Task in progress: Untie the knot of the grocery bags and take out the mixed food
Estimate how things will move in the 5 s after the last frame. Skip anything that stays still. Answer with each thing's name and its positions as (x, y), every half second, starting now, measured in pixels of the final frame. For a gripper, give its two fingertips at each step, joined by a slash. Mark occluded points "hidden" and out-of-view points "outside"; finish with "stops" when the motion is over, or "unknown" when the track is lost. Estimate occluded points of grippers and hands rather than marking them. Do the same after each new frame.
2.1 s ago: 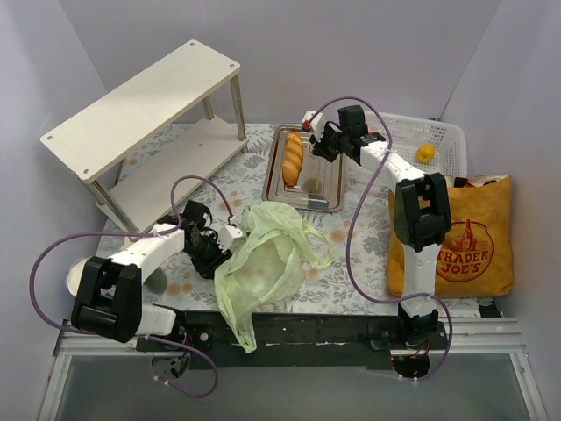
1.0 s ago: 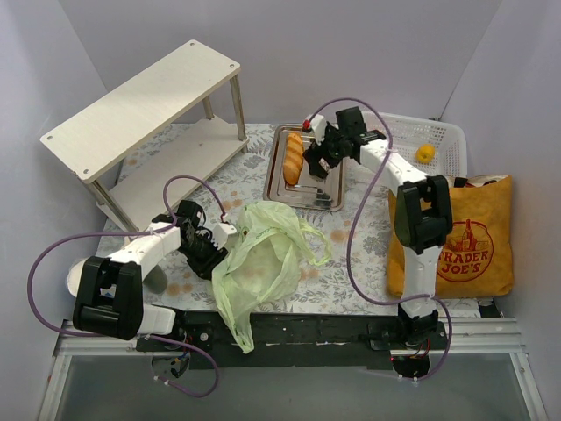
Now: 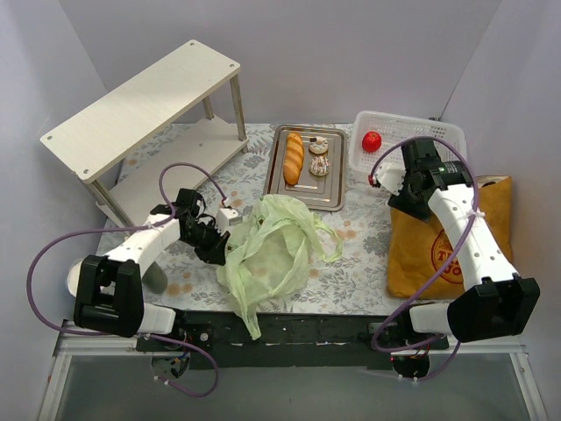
light green plastic bag: (270, 254) (260, 198) (255, 145) (273, 118) (292, 117) (324, 152) (389, 221) (400, 228) (378, 244) (391, 259) (418, 274)
orange Trader Joe's tote bag: (451, 237) (382, 250) (317, 262) (283, 264) (270, 260) (262, 258) (262, 258) (262, 258) (262, 258) (278, 262) (301, 268)
robot's left gripper: (224, 262)/(225, 264) (225, 226)/(226, 227) (217, 132)/(218, 133) (243, 132)/(244, 133) (274, 147)/(275, 148) (257, 141)/(275, 162) (191, 160)/(222, 171) (188, 197)/(218, 203) (199, 213)/(221, 210) (232, 212)/(234, 213) (304, 209)/(305, 211)
robot's right gripper: (424, 215)/(433, 198) (377, 241)/(377, 239) (293, 256)/(292, 255) (291, 181)/(302, 138) (289, 178)/(302, 147) (364, 150)/(364, 150) (434, 209)/(434, 209) (418, 209)/(447, 182) (367, 189)/(387, 158) (387, 247)/(402, 231) (418, 186)/(447, 168)

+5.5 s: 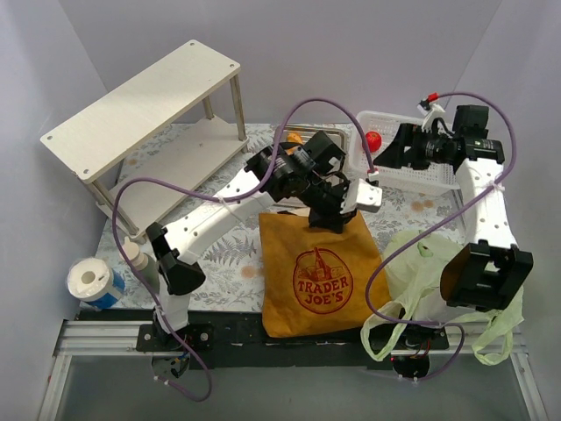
light green plastic bag: (443, 288) (443, 287) (442, 286) (443, 280) (445, 273) stops
orange Trader Joe's tote bag: (322, 274) (324, 280) (324, 282) (323, 269) (322, 252) (328, 241) (331, 240) (330, 241) (330, 241) (330, 236) (330, 234)
Chuba cassava chips bag: hidden hidden hidden hidden (322, 208) (320, 215) (323, 219) (326, 214) (322, 192) (306, 123) (252, 46)
red snack bag with blue logo: hidden hidden hidden hidden hidden (338, 249) (338, 249) (339, 244) (342, 235) stops
robot's left gripper: (343, 232)/(343, 234) (345, 257)/(344, 259) (345, 258)/(344, 261) (328, 224)/(328, 226) (310, 218)/(309, 252) (274, 145)/(293, 181) (305, 197)/(307, 226) (311, 213)/(312, 222) (313, 199)/(313, 201) (300, 138)/(301, 140) (221, 44)/(222, 46)
robot's right gripper: (374, 160)/(393, 161) (337, 193)/(355, 193) (342, 232)/(344, 232) (325, 164)/(325, 164) (346, 207)/(346, 207) (360, 208)/(360, 208) (362, 209)/(362, 209) (361, 208)/(361, 208) (363, 184)/(386, 159) (372, 169)/(399, 149) (371, 172)/(398, 154)

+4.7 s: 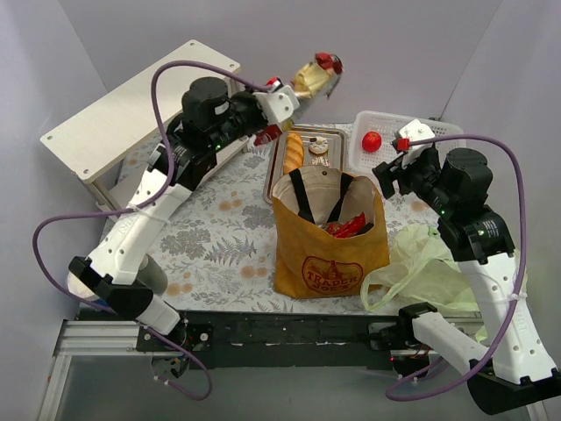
Chuba cassava chips bag: (300, 95) (219, 13) (175, 26) (178, 64) (178, 54) (177, 55) (169, 66) (161, 69) (160, 68) (158, 80) (161, 89)
robot's left gripper: (270, 96)/(271, 98) (196, 3)/(197, 6) (151, 27)/(152, 29) (162, 62)/(169, 84) (121, 52)/(144, 87) outside (195, 46)/(197, 47) (172, 40)/(173, 41) (191, 29)/(193, 29) (208, 73)/(209, 74) (158, 40)/(183, 48)
robot's right gripper: (374, 167)/(401, 148) (370, 175)/(396, 157) (378, 181)/(404, 165) (380, 183)/(406, 170) (380, 186)/(405, 173) (381, 187)/(405, 177) (389, 199)/(413, 191) (385, 202)/(408, 196) (382, 202)/(403, 196) (383, 208)/(405, 201) (382, 209)/(403, 204)

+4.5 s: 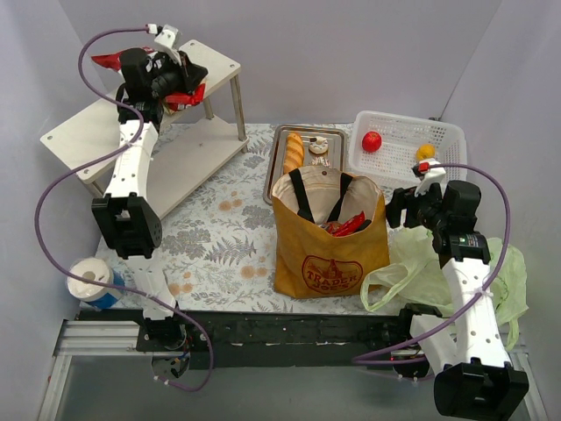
orange Trader Joe's tote bag: (330, 234) (330, 234) (330, 234) (330, 234) (330, 234) (330, 234) (330, 234) (330, 234) (329, 234) (321, 227) (308, 235)
Chuba cassava chips bag: (158, 79) (161, 89) (163, 89) (156, 77) (169, 64) stops
red snack bag with blue logo: (340, 233) (340, 233) (340, 233) (340, 233) (340, 233) (340, 233) (340, 233) (340, 233) (340, 230) (332, 226) (317, 231)
robot's left gripper: (208, 71)/(209, 71) (166, 44)/(188, 53) (108, 83)/(137, 71) (146, 87)/(148, 85) (158, 71)/(163, 68) (112, 43)/(137, 35) (267, 98)/(278, 111) (284, 160)/(292, 165) (291, 183)/(295, 186) (297, 173)/(297, 174) (278, 197)/(278, 199)
robot's right gripper: (383, 207)/(405, 201) (382, 209)/(404, 204) (382, 212)/(404, 207) (385, 212)/(407, 207) (387, 215)/(409, 211) (393, 177)/(416, 169) (372, 168)/(391, 153) (364, 190)/(380, 173) (360, 196)/(376, 180) (336, 201)/(346, 180) (345, 261)/(344, 237)

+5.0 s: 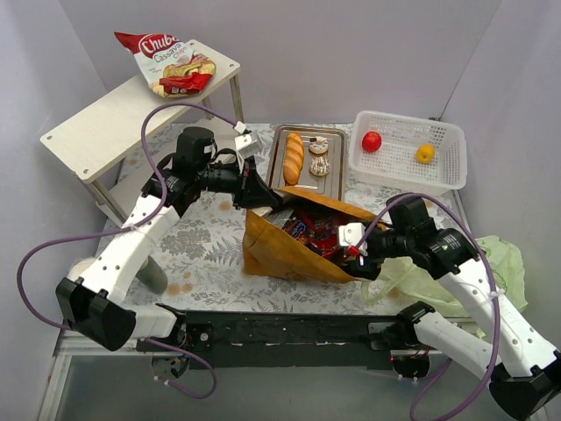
light green plastic bag: (450, 276) (447, 275) (447, 275) (436, 272) (431, 268) (436, 270) stops
orange Trader Joe's tote bag: (307, 237) (307, 231) (311, 230) (321, 243) (320, 236) (314, 227) (314, 227) (314, 227) (307, 222) (299, 218) (296, 214)
red snack bag with blue logo: (316, 232) (314, 225) (313, 225) (320, 194) (321, 149) (294, 143) (277, 153) (267, 156) (242, 162) (234, 160) (227, 156)
robot's left gripper: (278, 199)/(278, 200) (281, 192)/(281, 194) (284, 191)/(284, 193) (290, 191)/(291, 193) (277, 178)/(287, 199) (247, 142)/(269, 174) (254, 133)/(273, 159) (258, 148)/(261, 152) (233, 156)/(237, 158) (227, 159)/(230, 162) (211, 152)/(215, 154)
robot's right gripper: (345, 261)/(343, 238) (334, 256)/(327, 233) (328, 221)/(328, 221) (339, 166)/(339, 166) (341, 110)/(341, 110) (314, 99)/(314, 99) (283, 114)/(283, 114) (285, 117)/(297, 93) (305, 103)/(324, 75) (299, 120)/(314, 93) (303, 137)/(316, 110)

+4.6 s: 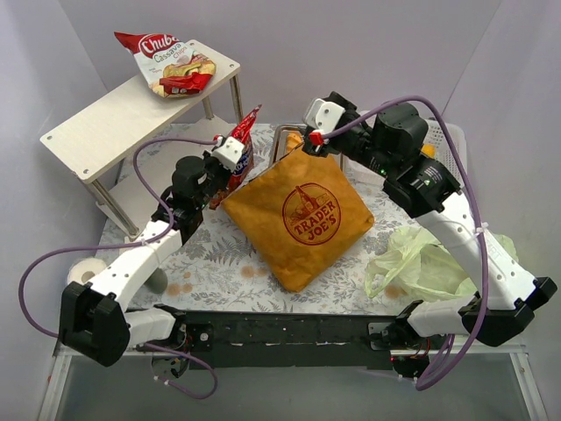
orange Trader Joe's tote bag: (298, 216) (295, 213) (292, 210) (289, 207) (289, 207) (289, 207) (291, 207) (288, 192) (286, 181) (302, 206) (309, 214)
red snack bag with blue logo: (233, 159) (224, 154) (216, 150) (207, 146) (201, 144) (196, 142) stops
robot's left gripper: (227, 157)/(231, 159) (209, 148)/(213, 150) (199, 141)/(204, 143) (168, 131)/(197, 141) (202, 151)/(232, 166) (238, 179)/(258, 190) (254, 182)/(266, 188) (269, 158)/(270, 159) (287, 174)/(288, 175) (300, 205)/(300, 207) (305, 219)/(305, 222)
robot's right gripper: (299, 126)/(313, 100) (305, 138)/(318, 112) (305, 148)/(316, 123) (306, 155)/(317, 130) (309, 170)/(319, 146) (314, 174)/(324, 150) (331, 171)/(344, 149) (333, 171)/(346, 148) (333, 147)/(350, 126) (311, 139)/(334, 115) (291, 150)/(313, 133)

